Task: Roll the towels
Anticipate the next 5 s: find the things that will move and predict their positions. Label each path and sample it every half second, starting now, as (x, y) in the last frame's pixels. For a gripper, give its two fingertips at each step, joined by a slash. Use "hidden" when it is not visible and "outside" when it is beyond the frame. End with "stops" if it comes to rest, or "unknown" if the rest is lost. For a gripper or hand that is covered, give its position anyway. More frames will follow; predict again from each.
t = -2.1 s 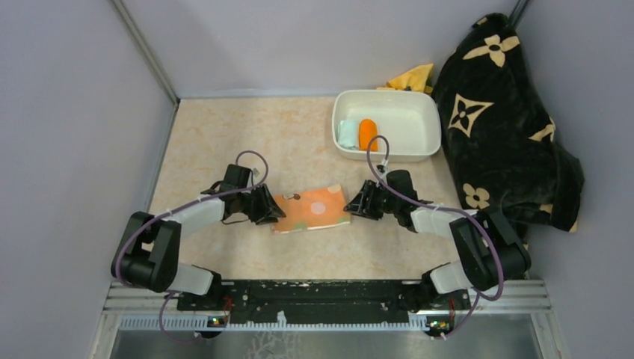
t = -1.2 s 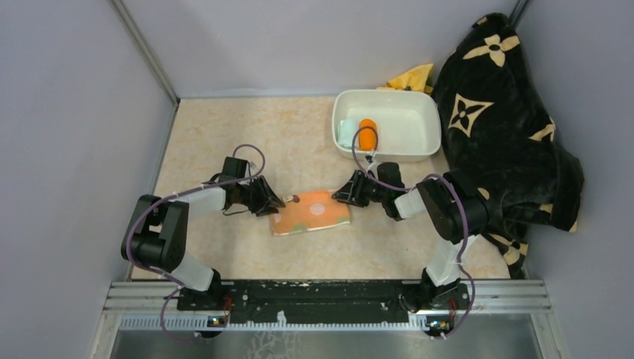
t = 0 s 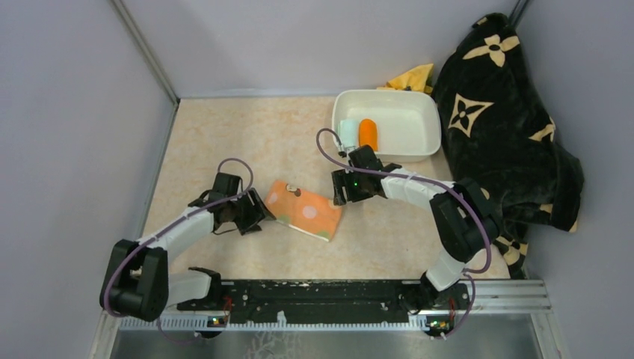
orange polka-dot towel: (303, 210) (298, 208) (299, 206) (302, 204) (304, 199) (305, 196) (306, 196) (305, 200) (303, 204) stops
robot's left gripper: (262, 227)/(275, 218) (274, 193)/(286, 187) (270, 178)/(285, 174) (287, 206)/(298, 205) (282, 187)/(297, 184) (251, 208)/(266, 199) (253, 228)/(267, 216) (261, 227)/(272, 214) (269, 225)/(277, 215) (267, 219)/(273, 214) (258, 219)/(271, 209)
robot's right gripper: (335, 202)/(352, 198) (316, 240)/(325, 236) (314, 225)/(323, 220) (317, 235)/(322, 233) (301, 237)/(308, 231) (307, 232)/(312, 220) (307, 232)/(310, 225) (303, 233)/(303, 233) (299, 237)/(300, 236) (296, 238)/(297, 237) (301, 234)/(301, 234)

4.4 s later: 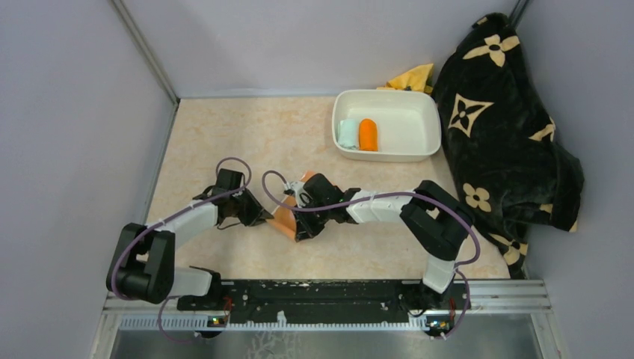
robot's left gripper: (271, 218)/(272, 217) (257, 216)/(270, 206) (267, 228)/(279, 219) (274, 221)/(280, 216) (277, 219)/(282, 215) (277, 219)/(282, 214) (278, 219)/(284, 213) (268, 219)/(279, 210) (259, 231)/(272, 221) (271, 229)/(280, 220) (275, 224)/(283, 216)
robot's right gripper: (297, 238)/(297, 238) (299, 235)/(300, 234) (301, 234)/(302, 234) (303, 233)/(303, 233) (301, 228)/(307, 222) (297, 233)/(303, 225) (296, 229)/(301, 221) (294, 232)/(295, 231) (297, 234)/(297, 234) (300, 233)/(301, 233) (301, 224)/(309, 220)

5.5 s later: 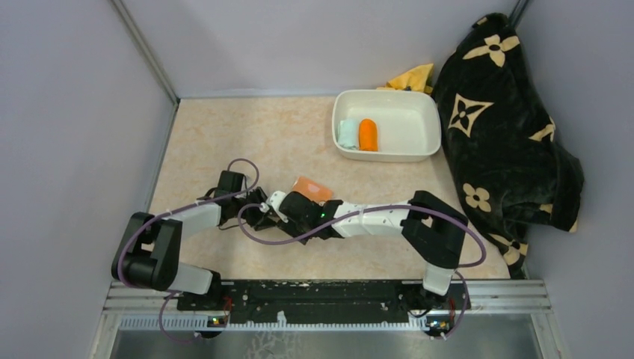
orange polka-dot towel: (302, 207) (300, 206) (296, 215) (296, 217) (296, 217) (295, 217) (296, 215) (291, 218) (290, 226) stops
robot's left gripper: (277, 224)/(285, 215) (277, 223)/(286, 214) (264, 225)/(276, 214) (267, 232)/(277, 221) (272, 228)/(281, 218) (272, 228)/(281, 218) (272, 228)/(281, 218) (263, 228)/(276, 216) (261, 231)/(274, 219) (269, 232)/(279, 223) (271, 230)/(280, 221)
robot's right gripper: (297, 234)/(302, 223) (294, 227)/(297, 221) (292, 237)/(292, 236) (298, 235)/(299, 235) (301, 228)/(308, 227) (295, 238)/(302, 227) (300, 237)/(306, 225) (296, 234)/(299, 229) (295, 242)/(298, 241) (297, 238)/(303, 237) (291, 235)/(299, 222)

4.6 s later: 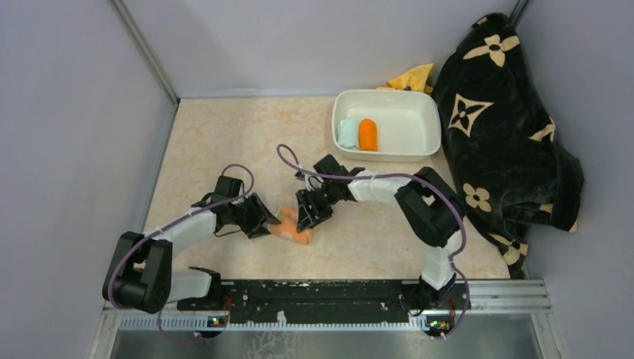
orange polka-dot towel: (291, 226) (291, 225) (291, 224) (291, 222) (286, 229) (289, 232) (290, 234) (299, 224) (336, 186) (394, 133) (388, 137)
robot's left gripper: (270, 231)/(279, 222) (271, 230)/(280, 221) (272, 229)/(282, 219) (263, 220)/(277, 208) (268, 227)/(279, 216) (273, 226)/(282, 217) (273, 226)/(282, 217) (265, 219)/(278, 208) (225, 181)/(241, 171) (224, 184)/(242, 175) (226, 186)/(243, 177)
robot's right gripper: (298, 231)/(306, 228) (289, 241)/(296, 226) (296, 240)/(301, 224) (294, 231)/(297, 225) (288, 240)/(292, 238) (291, 237)/(302, 226) (290, 242)/(297, 229) (294, 235)/(296, 232) (338, 165)/(342, 162) (403, 126)/(407, 125) (385, 146)/(389, 145)

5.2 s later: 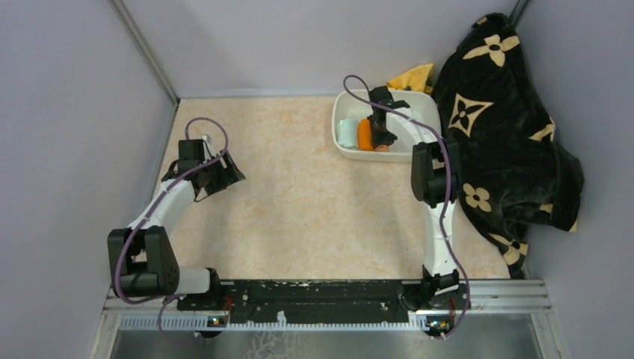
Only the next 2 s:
robot's left gripper: (226, 186)/(244, 177) (228, 186)/(245, 177) (229, 183)/(247, 175) (205, 154)/(227, 147) (183, 174)/(210, 164)
robot's right gripper: (378, 147)/(382, 147) (374, 149)/(382, 149) (378, 140)/(395, 141) (417, 134)/(448, 138) (441, 160)/(479, 167)

